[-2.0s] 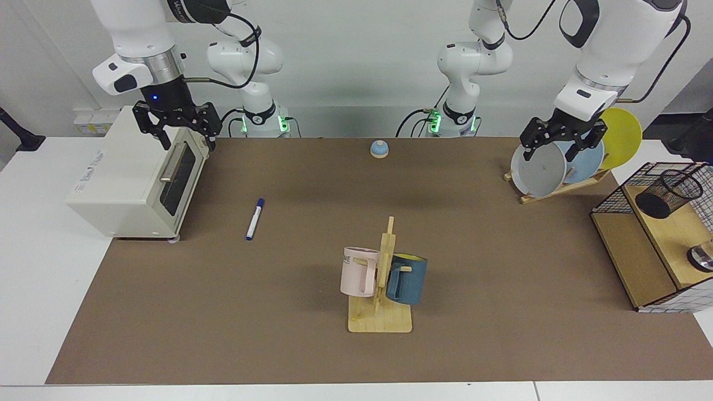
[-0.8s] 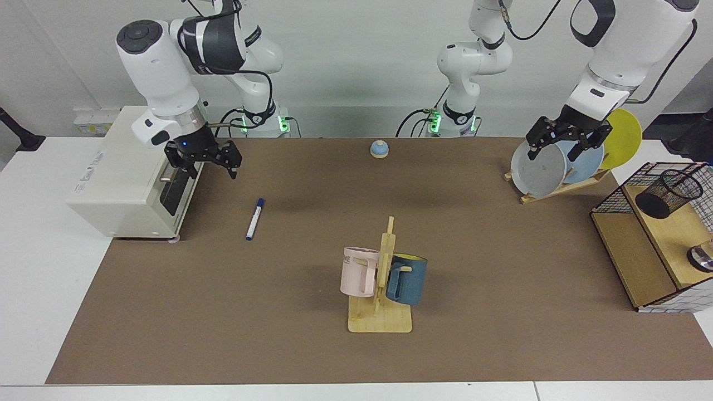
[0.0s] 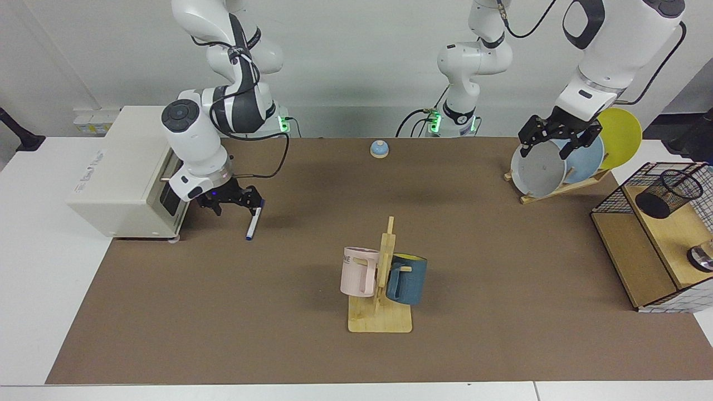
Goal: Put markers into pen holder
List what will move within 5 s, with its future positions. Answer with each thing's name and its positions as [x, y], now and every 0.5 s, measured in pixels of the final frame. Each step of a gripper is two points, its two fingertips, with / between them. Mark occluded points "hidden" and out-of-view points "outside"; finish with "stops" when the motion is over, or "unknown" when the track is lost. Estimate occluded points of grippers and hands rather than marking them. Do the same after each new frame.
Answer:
white marker with blue cap: [255, 219] [255, 219] [255, 219] [256, 219] [269, 210] [302, 186] [330, 165] [356, 157] [388, 151] [394, 149] [395, 149]
robot's left gripper: [523, 156]/[559, 157] [522, 156]/[559, 157] [522, 156]/[559, 157] [529, 152]/[566, 153] [532, 150]/[569, 152] [511, 149]/[550, 157] [468, 139]/[502, 158] [443, 133]/[462, 161] [411, 130]/[424, 158] [404, 134]/[415, 156] [406, 145]/[408, 151]
robot's right gripper: [232, 224]/[263, 223] [237, 235]/[266, 235] [247, 237]/[255, 237] [250, 237]/[256, 237] [257, 230]/[262, 231] [288, 201]/[292, 204] [315, 175]/[318, 179] [343, 163]/[344, 167] [365, 159]/[366, 164] [369, 159]/[370, 163] [371, 159]/[372, 163]

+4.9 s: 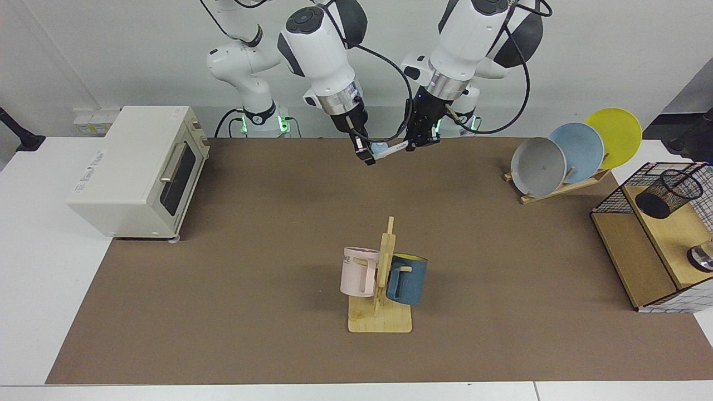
white marker with blue cap: [394, 149] [395, 149] [409, 158] [424, 166] [448, 175] [493, 183] [549, 183] [634, 186] [666, 189] hidden [699, 174]
robot's left gripper: [406, 145]/[408, 150] [407, 147]/[409, 152] [420, 153]/[423, 158] [437, 160]/[441, 165] [464, 166]/[468, 171] [525, 173]/[530, 177] [593, 173]/[597, 178] [674, 176]/[678, 181] outside outside outside
robot's right gripper: [371, 159]/[372, 163] [370, 154]/[373, 167] [328, 158]/[338, 182] [251, 166]/[277, 180] [212, 157]/[249, 157] [192, 158]/[230, 158] [183, 155]/[221, 156] [177, 163]/[214, 165] stops

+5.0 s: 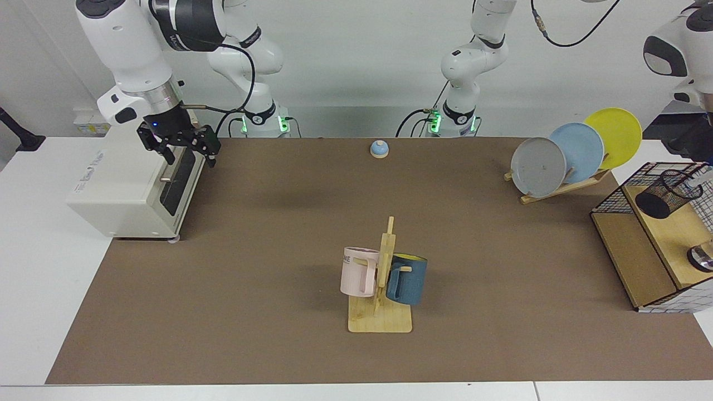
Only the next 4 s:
white marker with blue cap: [699, 174] [690, 180] [683, 196] stops
robot's left gripper: outside outside outside [669, 146]/[706, 167] [577, 159]/[623, 171] [548, 162]/[589, 164] [537, 161]/[577, 161] [525, 158]/[565, 159] [510, 154]/[550, 155]

